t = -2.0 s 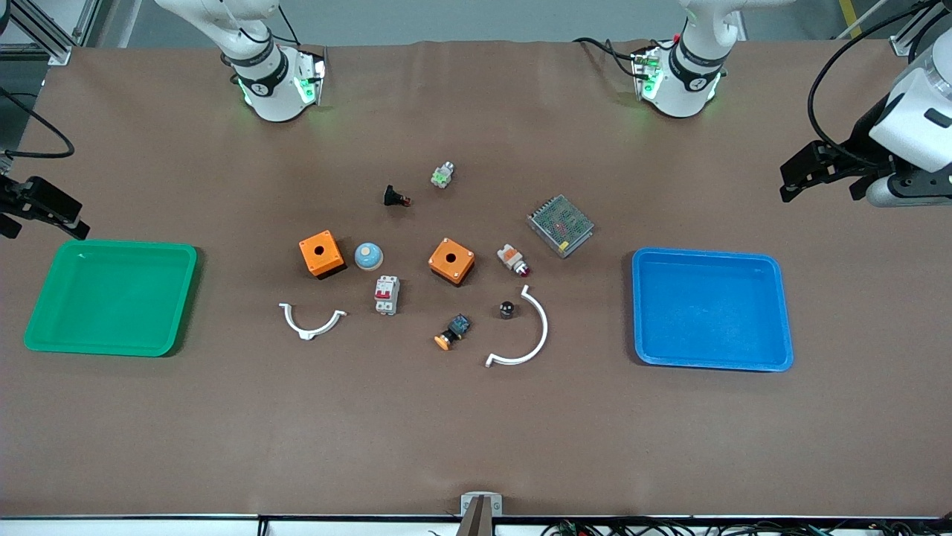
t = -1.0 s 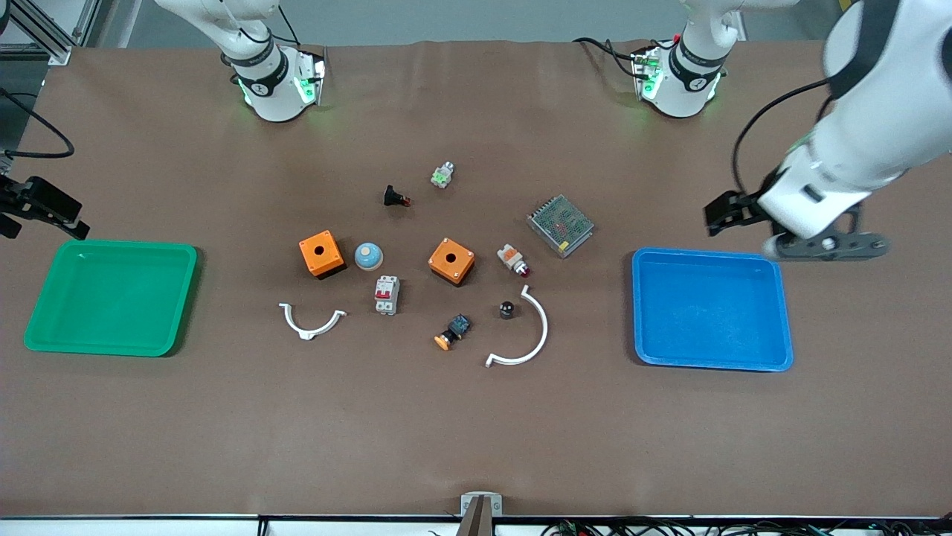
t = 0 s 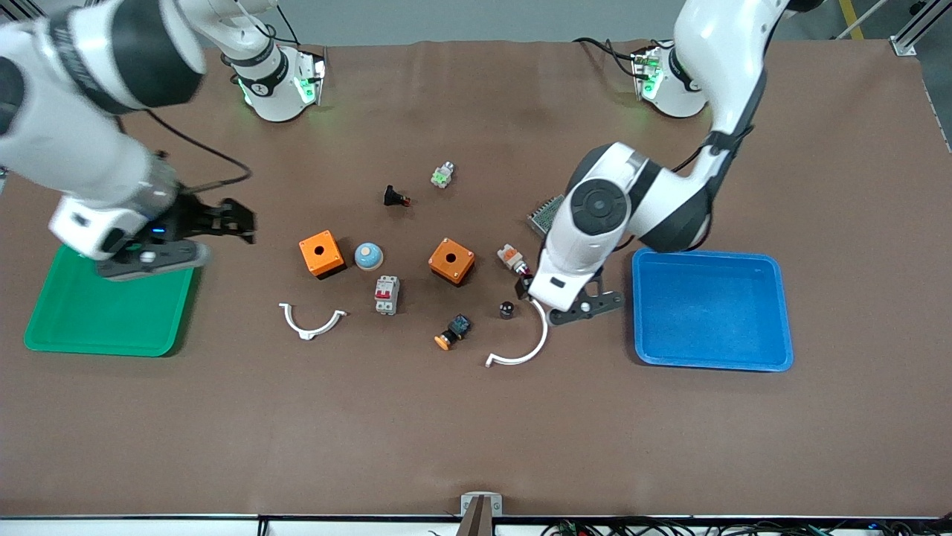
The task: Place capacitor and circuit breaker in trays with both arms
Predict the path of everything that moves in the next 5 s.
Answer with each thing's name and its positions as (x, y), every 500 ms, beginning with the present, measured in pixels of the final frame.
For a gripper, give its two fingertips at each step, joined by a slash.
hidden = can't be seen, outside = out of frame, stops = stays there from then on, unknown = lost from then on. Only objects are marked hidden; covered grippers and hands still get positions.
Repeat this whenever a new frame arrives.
small black cylindrical capacitor: (506, 310) hidden hidden hidden hidden hidden hidden hidden (720, 330) (712, 324) (716, 322)
white circuit breaker with red switch: (387, 295) (387, 295) (387, 295) (387, 295) (387, 295) (387, 295) (385, 299) (361, 304) (292, 309) (171, 317) (98, 310)
robot's left gripper: (530, 297)/(572, 285) (493, 312)/(529, 299) (491, 314)/(520, 304) (494, 314)/(518, 306) (499, 313)/(513, 309) (518, 327)/(532, 321) (631, 339)/(645, 331) (714, 332)/(728, 325) (715, 332)/(728, 325) (706, 330)/(729, 319) (739, 335)/(781, 321)
robot's right gripper: (196, 250)/(251, 238) (346, 239)/(392, 236) (381, 260)/(422, 258) (368, 279)/(408, 280) (366, 288)/(405, 289) (373, 293)/(404, 294) (379, 294)/(396, 295) (363, 303)/(380, 304) (280, 312)/(299, 313) (151, 321)/(171, 319) (66, 316)/(87, 313)

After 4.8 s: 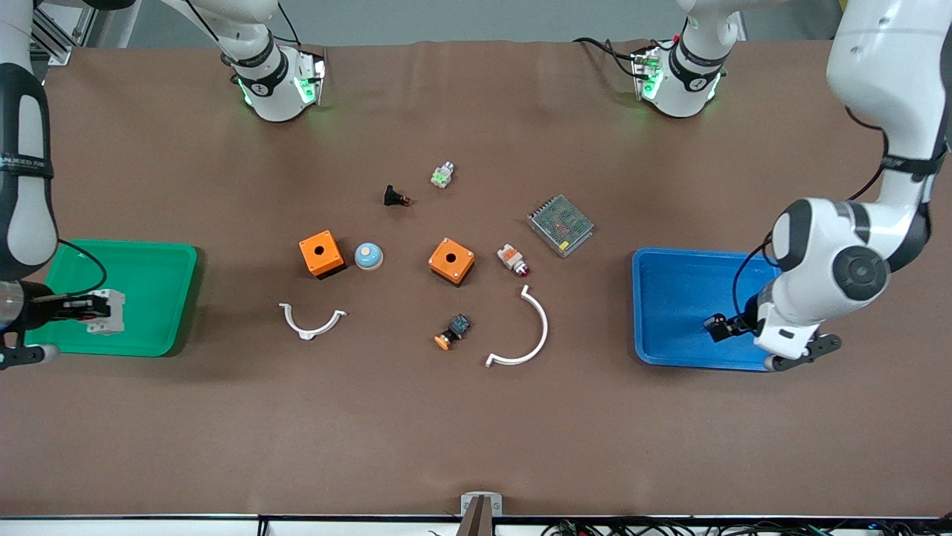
white circuit breaker with red switch: (106, 311) (80, 309) (71, 306) (92, 304) (97, 301) (103, 298) stops
robot's left gripper: (718, 336)/(756, 320) (791, 311)/(846, 304) (820, 238)/(887, 231) (807, 203)/(876, 198) (807, 187)/(873, 182) (801, 185)/(867, 180) stops
robot's right gripper: (87, 314)/(108, 311) (43, 317)/(63, 316) (52, 309)/(70, 309) (78, 303)/(95, 303) (91, 295)/(107, 295) (85, 295)/(113, 295) (43, 289)/(85, 289) (15, 250)/(67, 253) (58, 213)/(111, 216) (107, 197)/(160, 198) (98, 201)/(151, 202)

